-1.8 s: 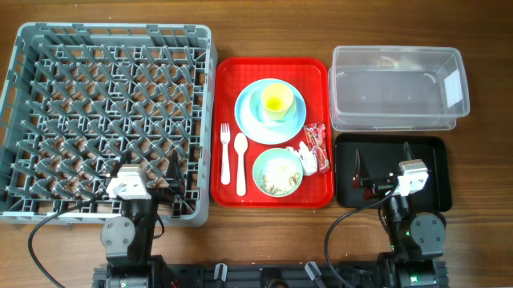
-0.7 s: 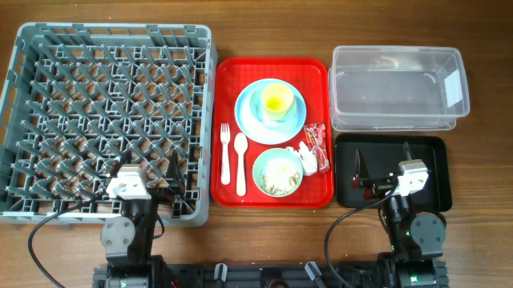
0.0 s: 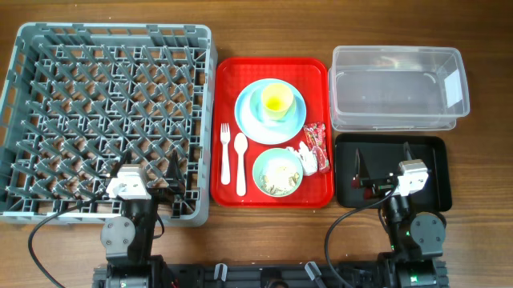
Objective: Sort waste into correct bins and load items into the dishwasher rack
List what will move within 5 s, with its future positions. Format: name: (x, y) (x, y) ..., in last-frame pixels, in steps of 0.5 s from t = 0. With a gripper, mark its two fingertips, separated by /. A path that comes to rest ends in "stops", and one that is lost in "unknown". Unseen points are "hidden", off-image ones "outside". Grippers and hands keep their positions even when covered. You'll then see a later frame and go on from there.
robot's left gripper: (130, 152)/(172, 152) (130, 152)/(172, 152) (131, 152)/(173, 152) (131, 152)/(173, 152) (131, 152)/(173, 152) (140, 147)/(183, 153) (162, 166)/(197, 160) (122, 161)/(162, 144) (127, 166)/(165, 148) (125, 161)/(164, 144) (125, 161)/(164, 143)
robot's right gripper: (359, 150)/(403, 144) (350, 153)/(393, 140) (351, 122)/(392, 113) (353, 162)/(360, 161) (361, 178)/(368, 177) (276, 180)/(285, 173) (252, 195)/(263, 188) (253, 194)/(264, 187) (253, 191)/(260, 186) (254, 188)/(256, 186) (258, 190)/(259, 189)

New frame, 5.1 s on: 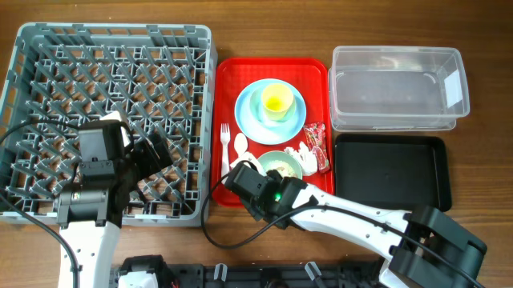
mint green bowl: (277, 175) (301, 159) (339, 157) (380, 158) (383, 149) (382, 149) (383, 149) (389, 167) (338, 170) (297, 175) (271, 179)
rice and food scraps: (279, 179) hidden hidden (398, 181) (389, 176) (386, 173) (386, 173) stops
robot's left gripper: (125, 161)/(164, 143) (127, 165)/(166, 147) (128, 167)/(166, 150) stops
robot's right gripper: (258, 189)/(259, 189) (268, 175)/(268, 174) (358, 144)/(359, 144) (392, 154)/(392, 154) (393, 142)/(393, 142) (398, 138)/(398, 139) (400, 137)/(400, 138) (387, 158)/(387, 158) (329, 168)/(330, 168) (260, 187)/(260, 187) (254, 179)/(268, 172)

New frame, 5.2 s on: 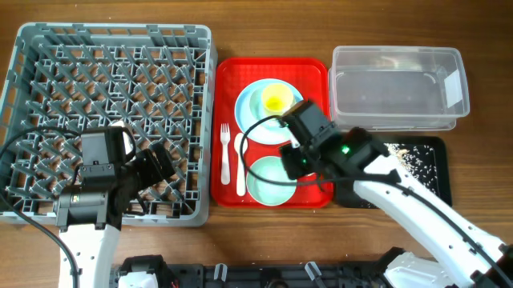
crumpled white napkin: hidden (303, 159) (311, 82) (358, 99) stops
red snack wrapper: hidden hidden (317, 147) (317, 147) (317, 147) (317, 148) (315, 150) (304, 153) (304, 151) (306, 136) (321, 104)
robot's right gripper: (285, 160)/(300, 154) (296, 169)/(311, 165) (319, 113)/(319, 113) (362, 85)/(383, 88) (342, 114)/(367, 114) (310, 155)/(324, 155) (304, 154)/(320, 153) (298, 160)/(298, 160) (293, 152)/(306, 150) (302, 165)/(305, 166) (332, 110)/(332, 110)

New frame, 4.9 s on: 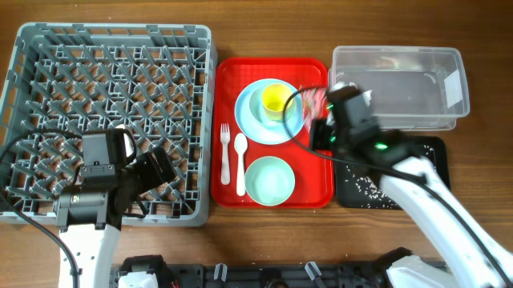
red snack wrapper: (313, 106) (352, 94) (361, 89) (357, 89) stops
robot's left gripper: (130, 178)/(168, 160) (131, 178)/(169, 160) (132, 178)/(169, 159) (128, 177)/(166, 157) (160, 164)/(160, 164) (241, 167)/(241, 167) (306, 177)/(307, 177) (295, 186)/(300, 188) (292, 195)/(298, 197) (290, 193)/(292, 194) (288, 189)/(291, 191)
robot's right gripper: (318, 129)/(318, 129) (385, 95)/(385, 95) (366, 90)/(404, 103) (392, 138)/(438, 152) (408, 145)/(457, 159) stops

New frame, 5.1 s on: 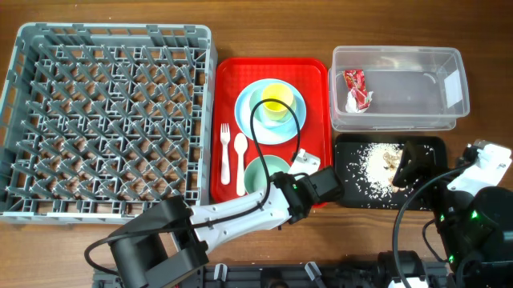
mint green bowl: (269, 179) (277, 170) (220, 65) (189, 59) (185, 69) (183, 74) (181, 80) (179, 84) stops
robot's left gripper: (288, 189)/(290, 190) (299, 180)/(299, 180) (227, 61)/(227, 61) (182, 49)/(182, 49) (176, 57)/(176, 57) (153, 66)/(143, 46) (125, 56)/(114, 36) (151, 67)/(162, 62) (181, 83)/(181, 83) (163, 80)/(163, 80) (151, 81)/(151, 81)

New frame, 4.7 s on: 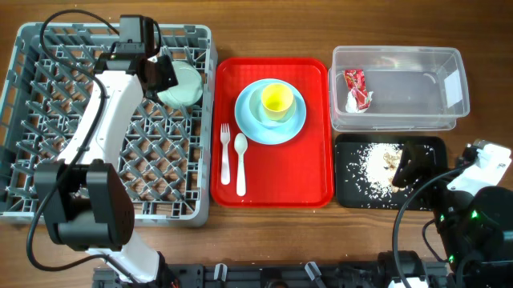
robot's left gripper: (161, 80)/(161, 80) (149, 88)/(149, 88) (173, 83)/(173, 83) (175, 77)/(175, 77) (162, 74)/(162, 74) (185, 124)/(199, 118) (246, 167)/(257, 167) (247, 167)/(261, 167) (243, 164)/(253, 164) (241, 162)/(250, 162) (238, 161)/(246, 161)

